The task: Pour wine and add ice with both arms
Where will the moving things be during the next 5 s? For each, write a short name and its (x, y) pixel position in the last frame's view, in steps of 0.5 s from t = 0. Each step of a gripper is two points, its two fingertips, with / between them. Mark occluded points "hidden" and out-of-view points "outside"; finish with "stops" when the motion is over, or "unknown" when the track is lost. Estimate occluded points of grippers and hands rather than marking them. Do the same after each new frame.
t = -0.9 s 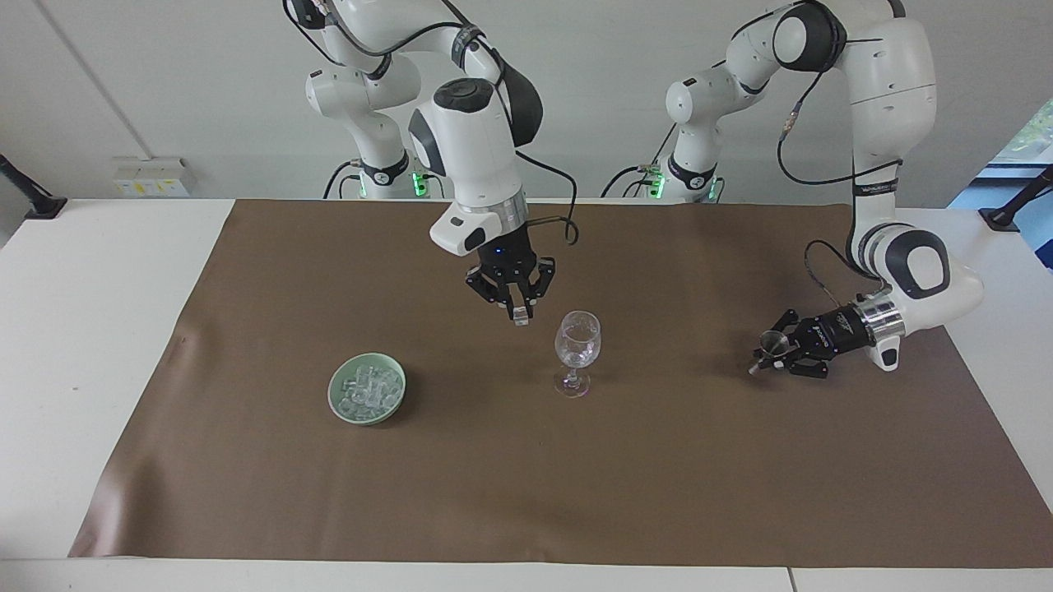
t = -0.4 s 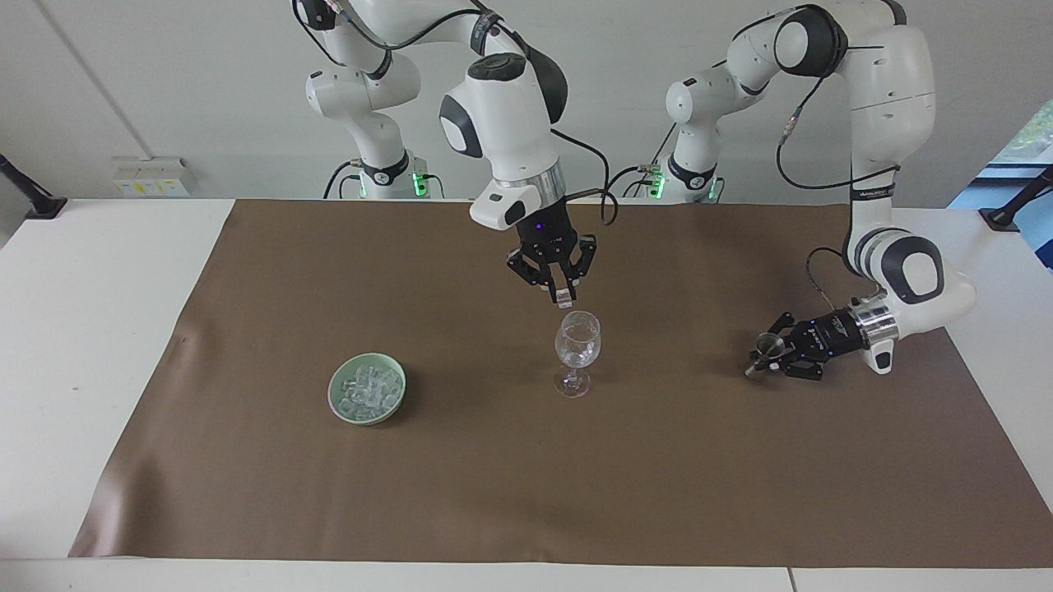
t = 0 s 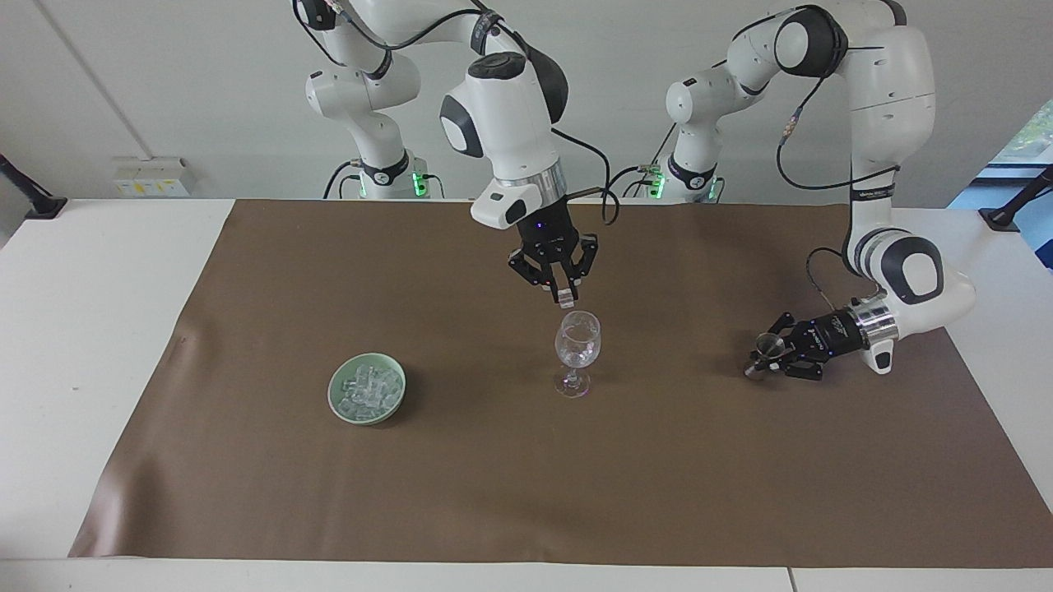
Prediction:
clear ice cube: (566, 298) (574, 312) (577, 322) (577, 322) (577, 322) (577, 337) (577, 349) stops
robot's left gripper: (758, 369)/(753, 360) (758, 369)/(753, 360) (758, 371)/(752, 358) (760, 373)/(751, 355) (775, 382)/(754, 342) (796, 376)/(776, 338) (830, 374)/(812, 336) (863, 356)/(851, 324) (878, 331)/(878, 306) (873, 291)/(893, 273) (843, 259)/(887, 248)
robot's right gripper: (563, 302)/(577, 299) (568, 315)/(582, 313) (571, 325)/(585, 322) (572, 325)/(586, 322) (572, 324)/(586, 322) (572, 324)/(588, 321) (572, 324)/(589, 321) (567, 313)/(585, 310) (498, 301)/(520, 297) (438, 277)/(469, 272) (341, 250)/(397, 243)

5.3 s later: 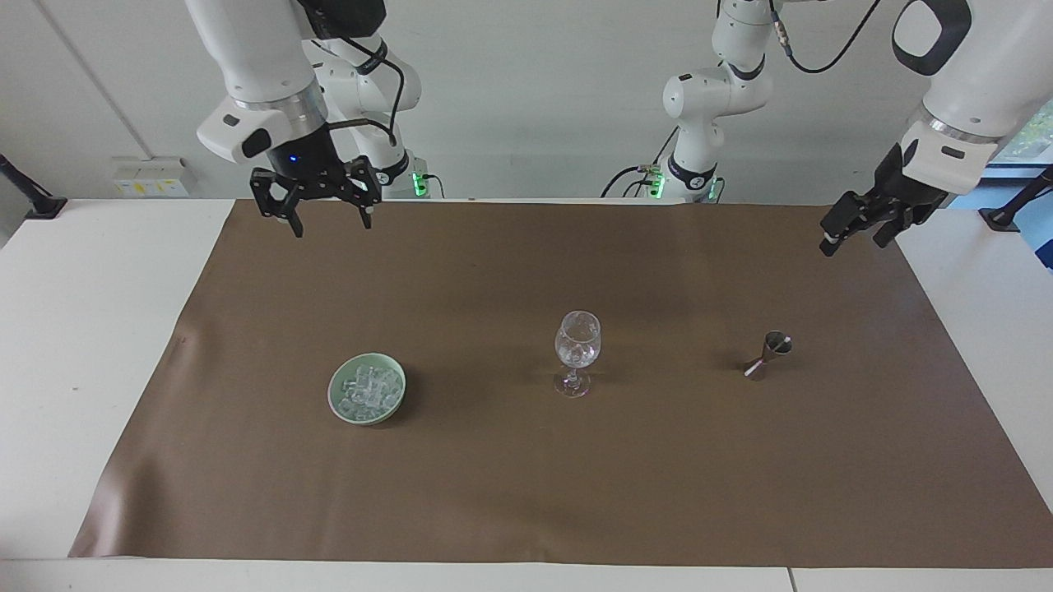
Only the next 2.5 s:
robot's right gripper: (259, 211)/(324, 205) (173, 182)/(237, 181) (180, 182)/(244, 182) (195, 184)/(259, 182) (207, 179)/(272, 174) (208, 179)/(272, 174)

